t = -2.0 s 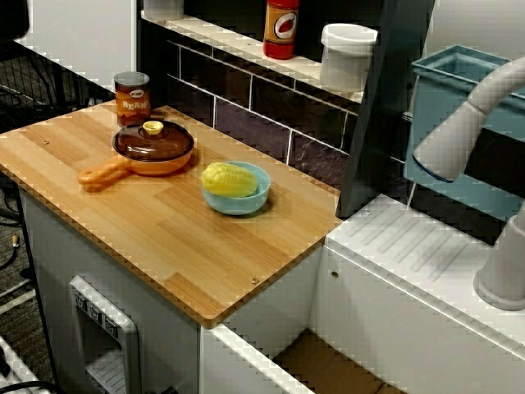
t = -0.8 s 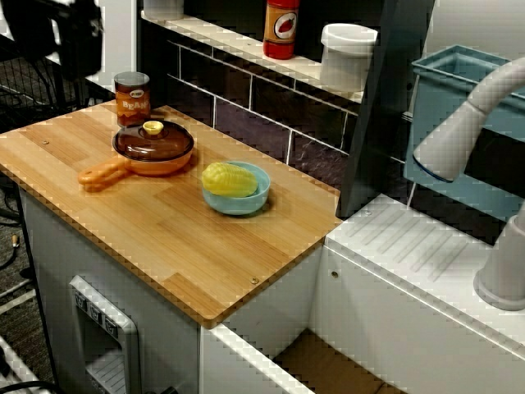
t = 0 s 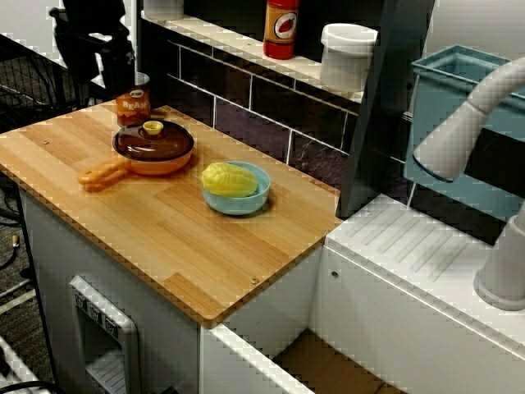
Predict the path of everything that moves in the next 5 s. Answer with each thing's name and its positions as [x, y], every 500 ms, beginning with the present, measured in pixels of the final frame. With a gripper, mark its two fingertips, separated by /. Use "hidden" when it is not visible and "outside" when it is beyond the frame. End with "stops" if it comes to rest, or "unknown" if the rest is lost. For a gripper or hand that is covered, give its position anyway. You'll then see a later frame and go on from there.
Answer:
black robot gripper: [82, 80]/[119, 95] [99, 85]/[134, 99] [117, 94]/[154, 108] [115, 94]/[152, 109] [113, 93]/[150, 108] [122, 105]/[159, 117] [127, 110]/[164, 123] [131, 123]/[167, 135] [128, 129]/[165, 141] [126, 128]/[163, 140] [131, 128]/[163, 138]

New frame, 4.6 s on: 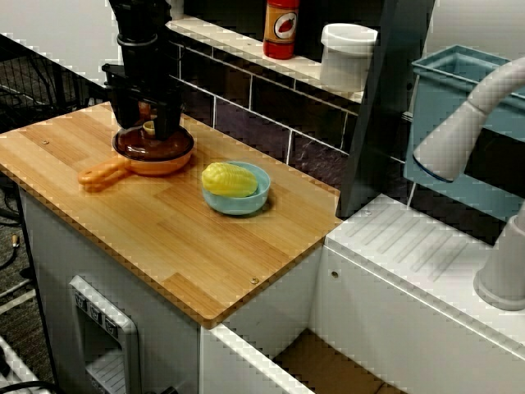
dark glass lid with yellow knob: [153, 140] [153, 141] [153, 141] [151, 140] [145, 130] [129, 113] [94, 107] [75, 114] [76, 131] [83, 135] [84, 135]
black robot gripper: [126, 128]/[163, 140] [132, 128]/[163, 138] [139, 127]/[163, 137] [139, 126]/[161, 135] [132, 116]/[154, 124] [116, 98]/[139, 107] [81, 92]/[104, 101] [62, 101]/[85, 110] [64, 118]/[87, 127] [66, 122]/[96, 133] [63, 116]/[101, 127]

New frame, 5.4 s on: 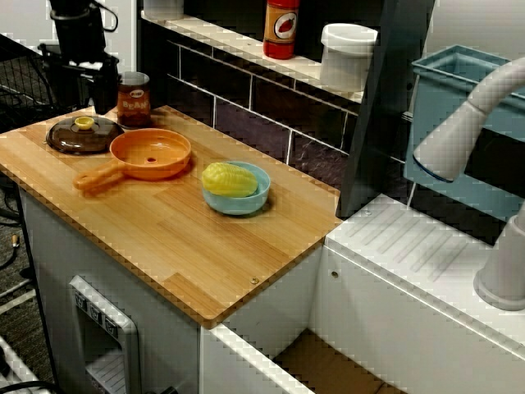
yellow toy corn: [229, 180] [229, 180] [229, 180] [229, 180] [229, 180] [229, 180] [229, 180] [228, 179] [221, 177] [213, 168] [199, 146]
black robot gripper: [66, 103]/[103, 114] [95, 101]/[134, 114] [129, 112]/[167, 126] [161, 121]/[200, 139] [183, 138]/[221, 156] [194, 150]/[233, 169] [197, 160]/[238, 178] [200, 169]/[239, 188] [197, 178]/[230, 196] [187, 169]/[222, 185] [173, 149]/[208, 162]

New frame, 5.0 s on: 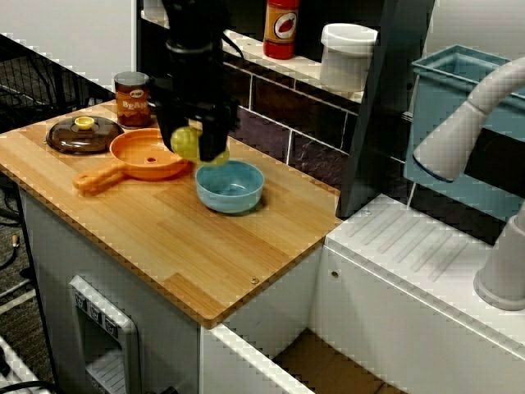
yellow toy corn: [199, 146] [153, 127] [126, 116] [127, 115] [127, 117] [126, 118] [130, 128] [136, 141] [145, 142] stops
black robot gripper: [173, 149]/[208, 162] [125, 130]/[162, 141] [98, 119]/[134, 128] [101, 120]/[136, 129] [101, 122]/[136, 131] [99, 123]/[135, 133] [104, 128]/[141, 138] [108, 134]/[148, 143] [106, 140]/[148, 152] [119, 119]/[163, 128] [145, 120]/[188, 132]

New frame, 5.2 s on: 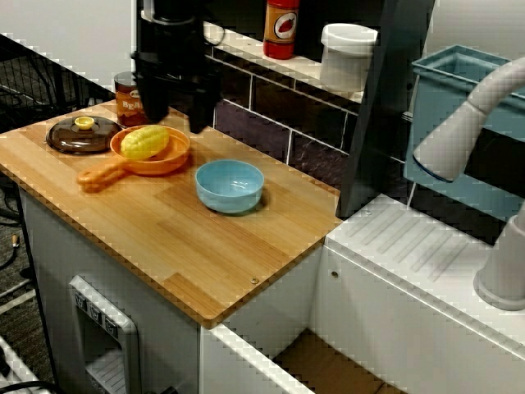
light blue bowl: [230, 186] [230, 186] [230, 186] [227, 189] [225, 192] [218, 194] [208, 196] [197, 199] [183, 202] [171, 204] [167, 205]
black robot gripper: [155, 120]/[198, 133] [190, 152]/[230, 168] [182, 167]/[222, 183] [169, 179]/[211, 191] [161, 186]/[204, 197] [155, 188]/[198, 200] [143, 192]/[186, 202] [131, 196]/[175, 205] [116, 201]/[160, 209] [103, 201]/[146, 211] [102, 197]/[145, 209]

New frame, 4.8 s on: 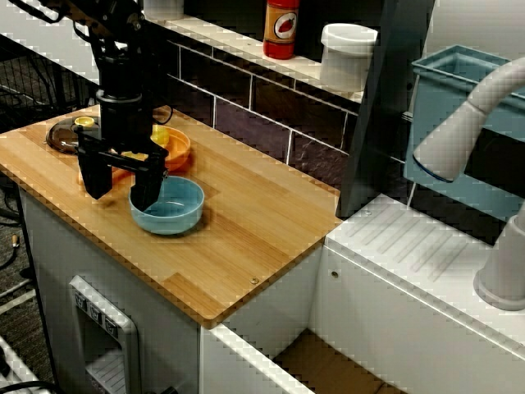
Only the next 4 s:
light blue bowl: [167, 205] [167, 205] [171, 207] [186, 212] [211, 220] [232, 225] [239, 227] [232, 232] [232, 232]
black robot gripper: [97, 199]/[140, 210] [111, 196]/[154, 209] [131, 199]/[175, 213] [143, 213]/[188, 226] [167, 230]/[213, 238] [187, 235]/[234, 243] [193, 238]/[241, 245] [175, 218]/[223, 231] [175, 180]/[224, 188]

